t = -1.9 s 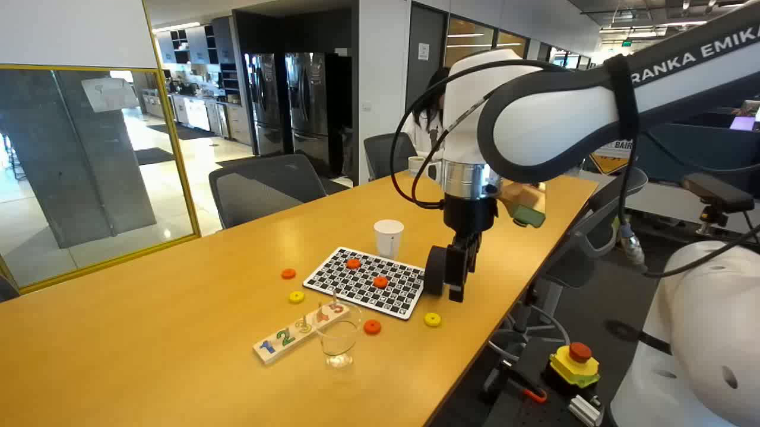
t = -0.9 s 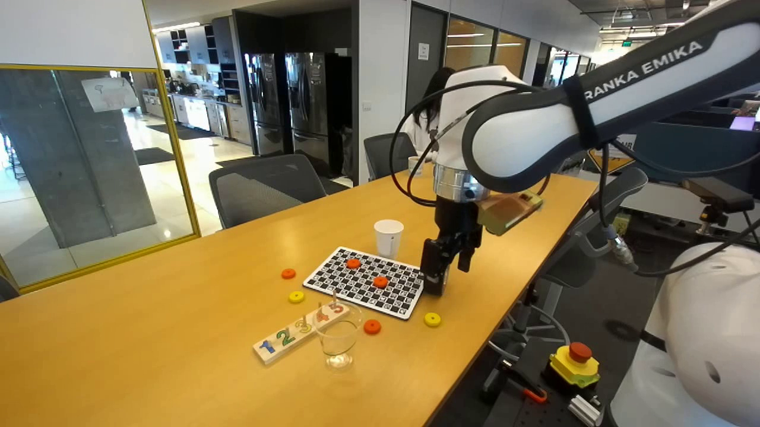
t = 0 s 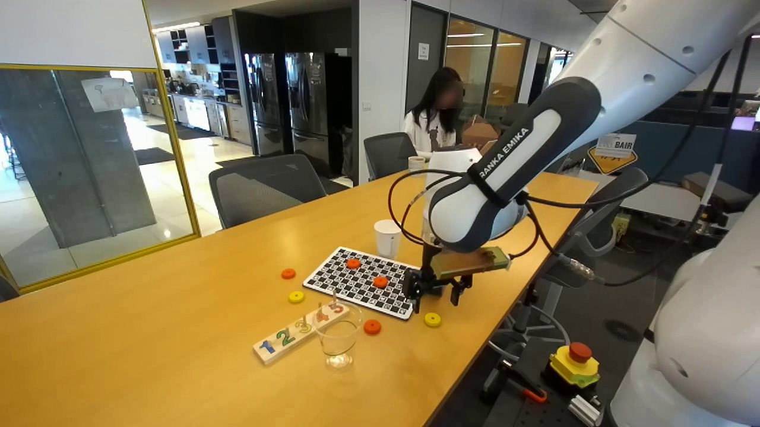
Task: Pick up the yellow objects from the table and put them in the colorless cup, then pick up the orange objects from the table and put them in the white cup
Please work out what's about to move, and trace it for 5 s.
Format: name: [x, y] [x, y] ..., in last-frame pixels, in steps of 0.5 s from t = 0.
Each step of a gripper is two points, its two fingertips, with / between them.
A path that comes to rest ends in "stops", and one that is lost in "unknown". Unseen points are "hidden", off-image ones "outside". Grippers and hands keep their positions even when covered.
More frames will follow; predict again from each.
yellow ring: [432, 319] [432, 319] [432, 319] [432, 319] [430, 318] [428, 317] [416, 311] [386, 295] [361, 296] [345, 307] [335, 329]
gripper: [452, 303]/[417, 311] [450, 313]/[416, 318] [451, 316]/[416, 320] [451, 316]/[416, 319] [444, 319]/[422, 320] [439, 317]/[423, 318] [423, 307]/[408, 309] [394, 286]/[377, 289] [365, 291]/[346, 296] [352, 302]/[333, 307] [346, 305]/[324, 311]

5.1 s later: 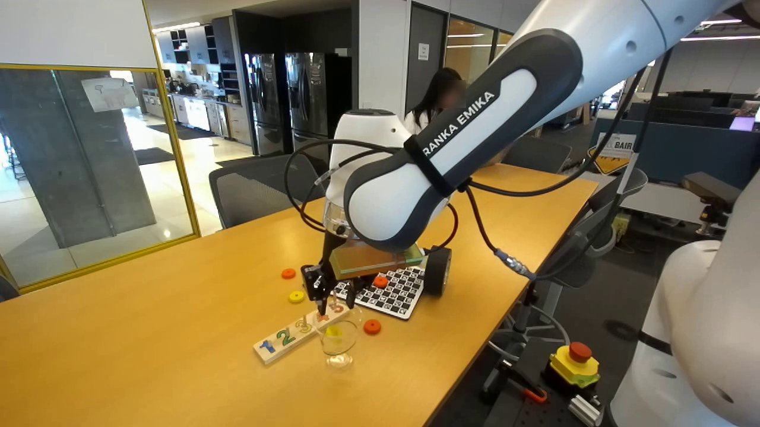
yellow ring: [334, 332] [340, 359] stops
gripper: [347, 305]/[322, 311] [357, 298]/[314, 308] [373, 295]/[329, 296] [393, 294]/[352, 284] [405, 303]/[369, 290] [398, 319]/[364, 306] [390, 328]/[357, 314] [387, 330]/[354, 317] [387, 330]/[354, 317] [377, 328]/[359, 320] [377, 323]/[363, 317]

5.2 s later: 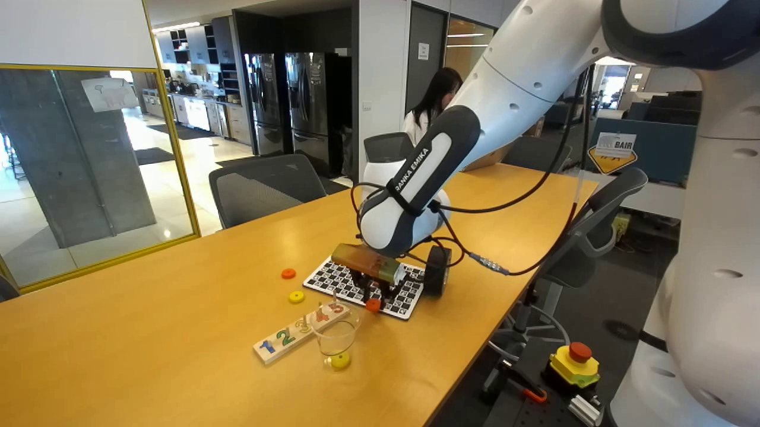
orange ring: [373, 305] [376, 250] [374, 225] [383, 222] hidden hidden hidden hidden hidden hidden hidden
gripper: [382, 307]/[368, 302] [384, 250]/[371, 244] [382, 229]/[370, 223] [391, 225]/[380, 219] [397, 226]/[381, 218] [401, 227]/[376, 216] [399, 253]/[368, 244] [396, 278]/[364, 271] [402, 288]/[371, 281] [399, 288]/[368, 281] [396, 283]/[367, 276]

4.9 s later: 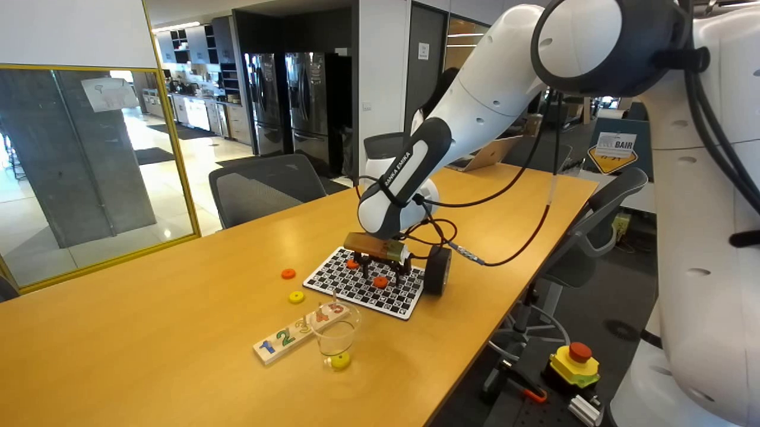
orange ring: [380, 281] [380, 281] [379, 281] [374, 280] [374, 275] [380, 255] [387, 235] [393, 220] [395, 218] hidden hidden
gripper: [397, 284]/[367, 277] [396, 284]/[366, 277] [393, 285]/[367, 279] [383, 281]/[369, 278] [384, 276]/[370, 272] [390, 241]/[377, 237] [394, 226]/[382, 222] [401, 222]/[389, 217] [403, 222]/[391, 217] [406, 224]/[383, 214] [383, 232]/[354, 223]

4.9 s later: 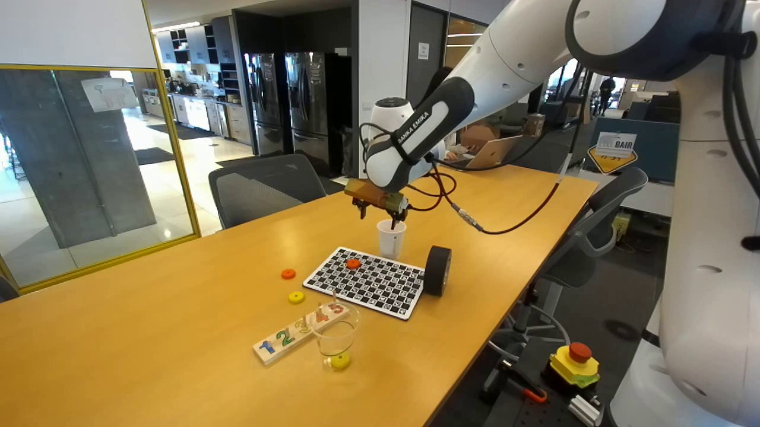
orange ring: [353, 263] [353, 263] [353, 263] [353, 263] [353, 263] [353, 263] [353, 263] [352, 263] [351, 260] [360, 236] [380, 221]
gripper: [393, 227]/[365, 218] [367, 247]/[335, 240] [372, 258]/[340, 254] [375, 257]/[345, 254] [372, 261]/[343, 258] [369, 262]/[340, 261] [367, 263]/[338, 262] [363, 264]/[343, 264] [359, 262]/[346, 262] [367, 235]/[354, 233] [389, 223]/[376, 220]

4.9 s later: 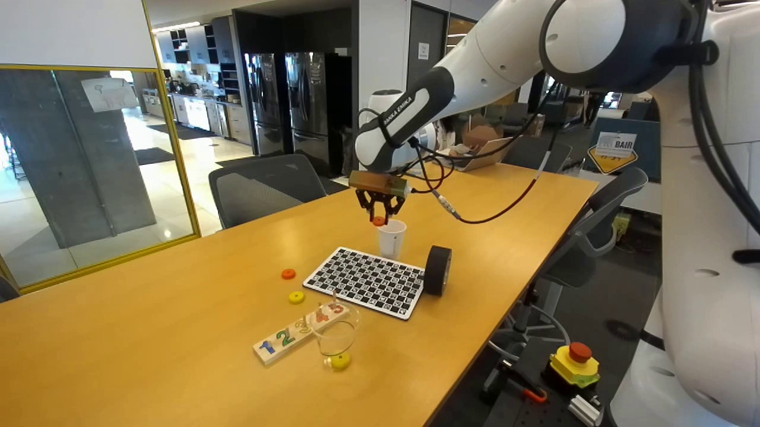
orange ring: [379, 221] [388, 222] [397, 224] [395, 224] [393, 223] hidden hidden hidden hidden hidden hidden
gripper: [386, 223]/[373, 220] [401, 226]/[388, 224] [404, 226]/[392, 223] [403, 225]/[391, 222] [404, 225]/[384, 220] [383, 219]/[353, 214] [339, 237]/[305, 239] [326, 246]/[296, 255] [320, 250]/[292, 261] [312, 254]/[284, 264] [306, 260]/[277, 269]

